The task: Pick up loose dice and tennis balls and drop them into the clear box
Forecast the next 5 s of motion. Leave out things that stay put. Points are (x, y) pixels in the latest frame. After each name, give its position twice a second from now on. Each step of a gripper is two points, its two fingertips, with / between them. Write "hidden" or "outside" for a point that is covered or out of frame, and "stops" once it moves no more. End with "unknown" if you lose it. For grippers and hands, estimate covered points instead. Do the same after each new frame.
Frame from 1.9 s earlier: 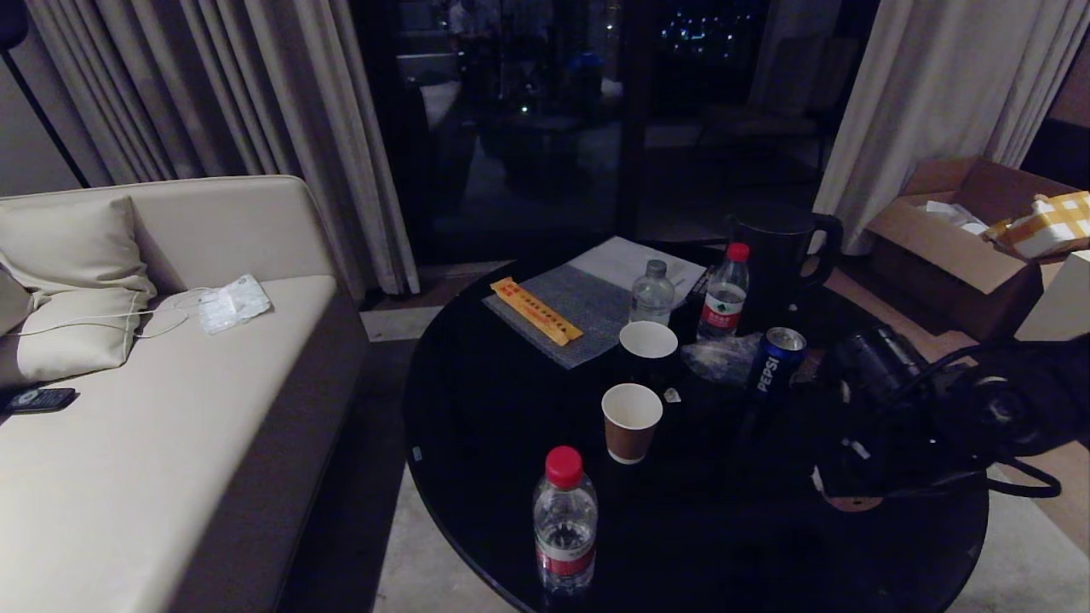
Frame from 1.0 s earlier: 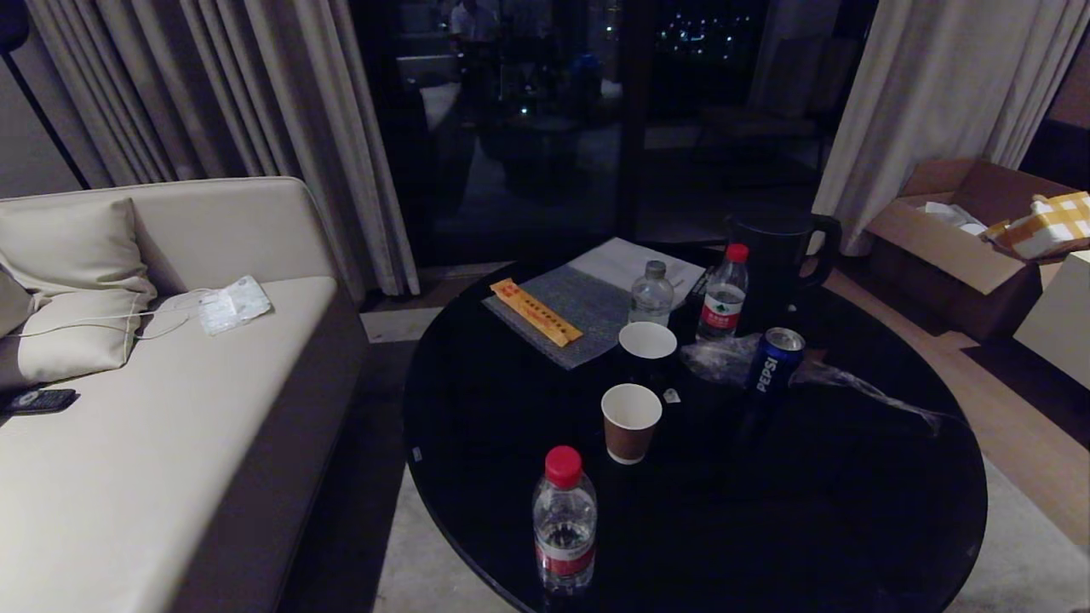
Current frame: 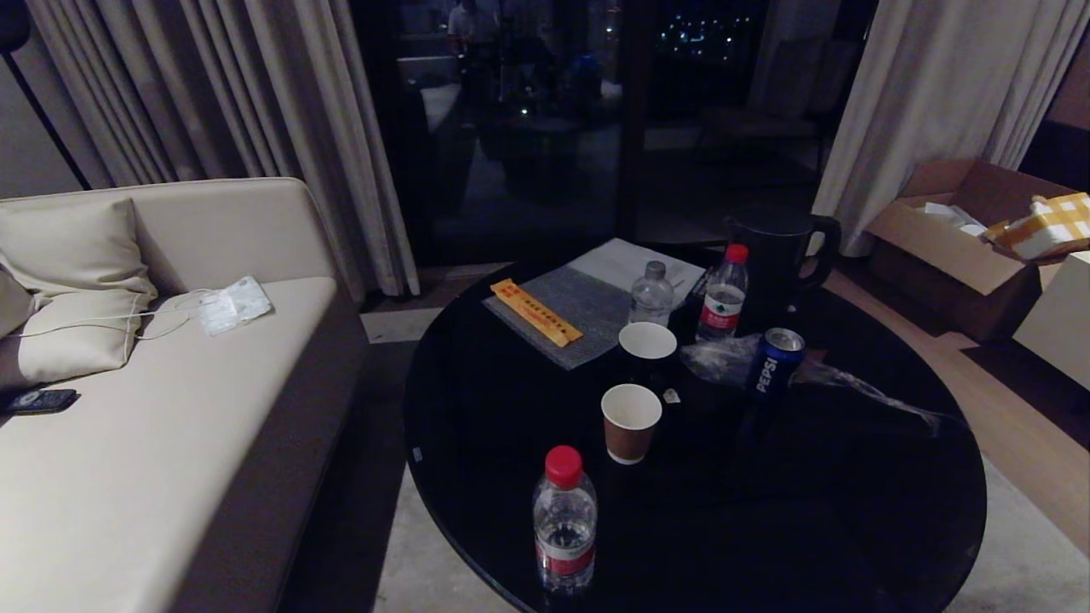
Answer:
clear plastic lid: hidden hidden hidden hidden hidden hidden hidden (946, 608) (931, 581) (915, 557) (892, 540)

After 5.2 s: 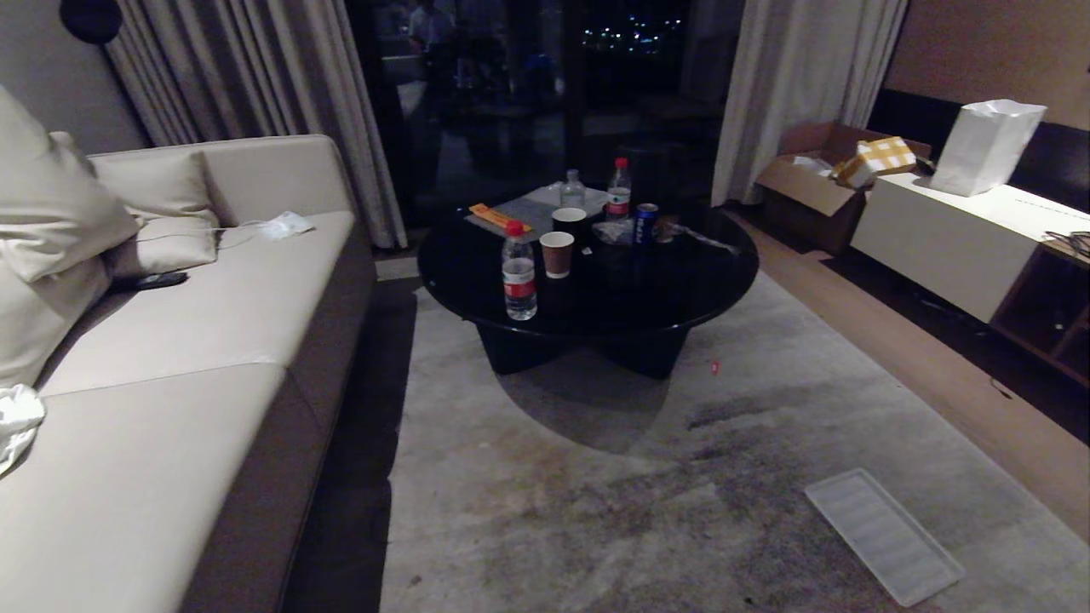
clear plastic lid: (882, 535) (766, 478) (664, 446) (611, 426) (606, 405) (603, 382) (605, 354) (607, 326) (609, 297) (613, 268) (618, 235)
yellow tennis ball: hidden hidden hidden (778, 554) (774, 533) (773, 512) (777, 490) (781, 468) (789, 447) (799, 427) (811, 409)

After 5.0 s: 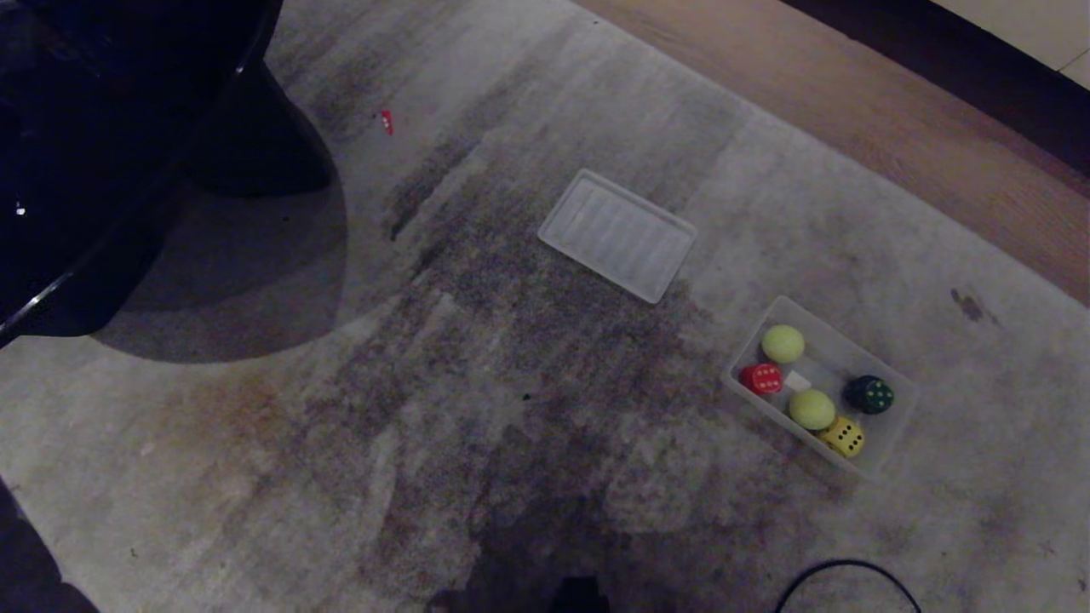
pink die: hidden hidden hidden hidden hidden (1087, 487) (1029, 418) (966, 348) (944, 327) (932, 313) (919, 300)
clear plastic lid: (618, 235) (625, 200) (633, 162) (644, 119) (651, 95) stops
yellow tennis ball: (811, 409) (827, 391) (847, 375) (871, 360) (886, 352) (887, 352) (887, 352) (887, 352) (889, 351) stops
robot's right gripper: outside outside outside outside outside outside (1017, 407)/(1074, 425) (956, 345)/(1001, 369) (941, 338)/(1008, 373) (980, 386)/(1040, 414) outside

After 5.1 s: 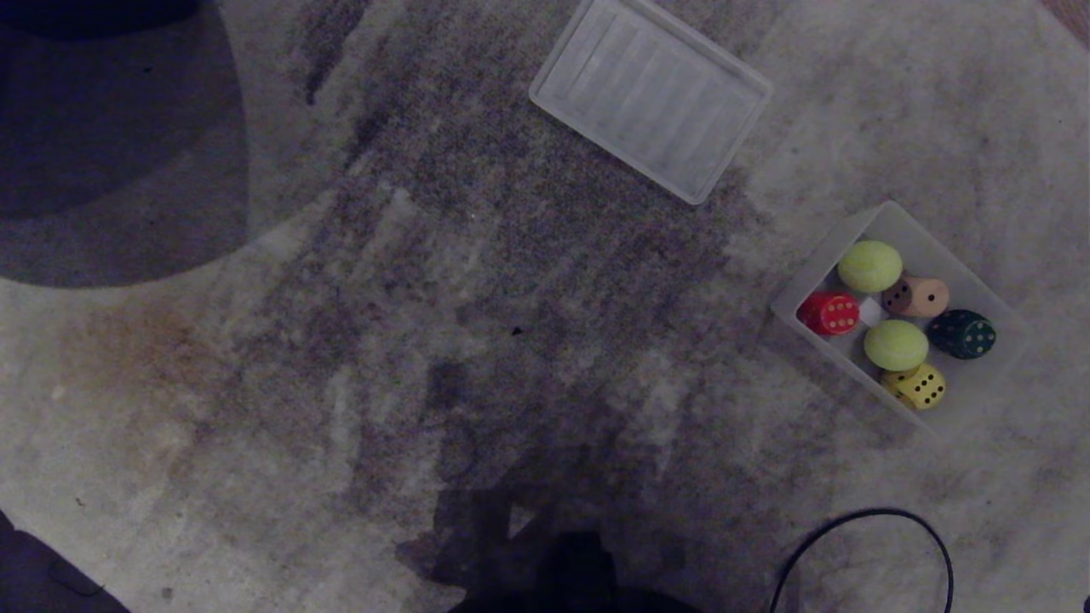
pink die: (916, 296) (916, 296) (916, 296) (916, 296) (916, 296) (895, 309) (867, 326) (843, 346) (825, 366) (817, 381) (809, 395)
clear plastic lid: (651, 94) (651, 94) (651, 94) (651, 94) (651, 94) (643, 123) (632, 163) (624, 201) (618, 234) (617, 255) (617, 276)
yellow tennis ball: (896, 344) (896, 344) (896, 344) (896, 344) (896, 344) (877, 355) (852, 370) (833, 387) (818, 404) (811, 416) (804, 429)

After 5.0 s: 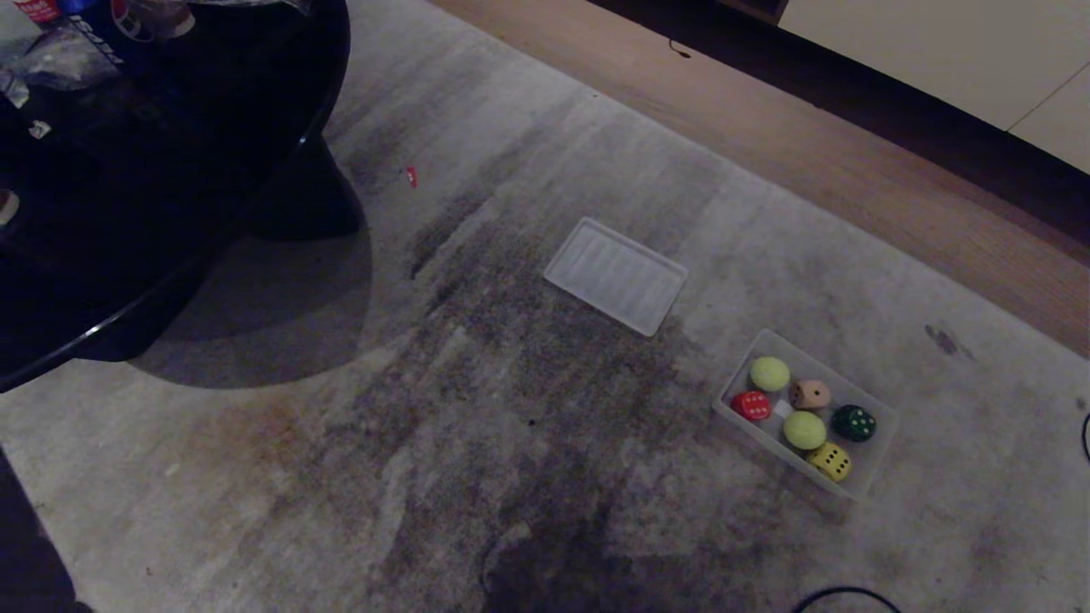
pink die: (809, 395) (902, 459) (917, 481) (932, 530) (938, 542) (948, 533) (959, 518) (974, 505) (990, 493) (1003, 485) (1003, 485)
clear plastic lid: (617, 276) (716, 295) (730, 308) (738, 344) (742, 349) (752, 333) (767, 308) (786, 282) (806, 256) (824, 237) (824, 237)
yellow tennis ball: (804, 429) (891, 493) (904, 515) (920, 568) (925, 579) (932, 570) (941, 556) (954, 542) (967, 530) (978, 523) (978, 523)

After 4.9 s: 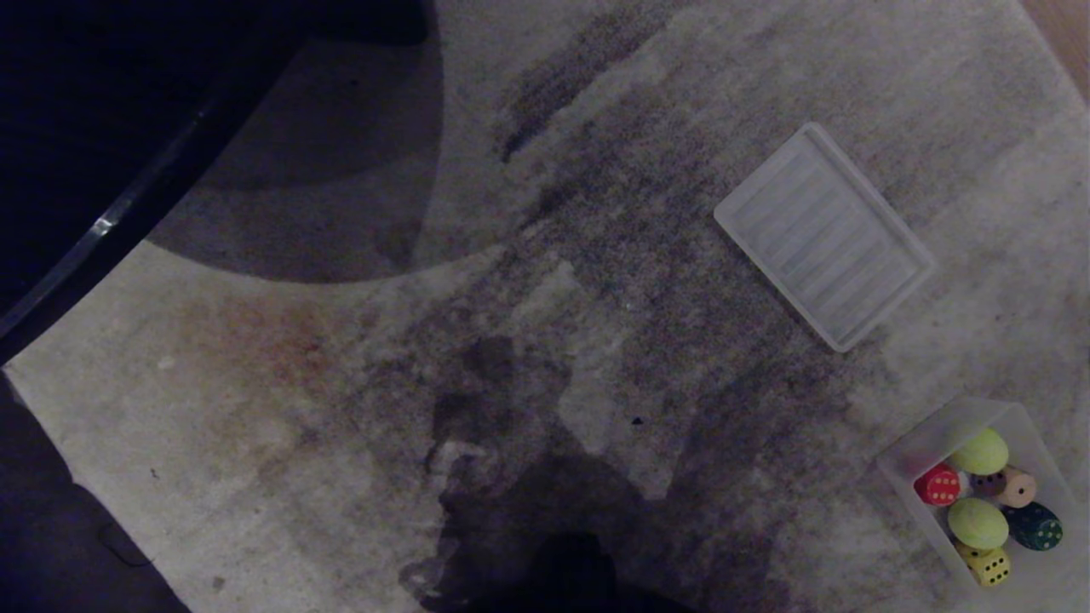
clear plastic lid: (824, 237) (824, 237) (824, 237) (825, 236) (826, 235) (825, 235) (830, 239) (846, 235) (871, 253) (906, 388) (933, 519)
robot's right gripper: outside outside (980, 342)/(992, 350) (889, 305)/(926, 341) (875, 307)/(908, 358) (856, 319)/(890, 373) (861, 337)/(879, 363) (878, 344)/(879, 345) (930, 351)/(931, 352) (1050, 497)/(1052, 498) outside

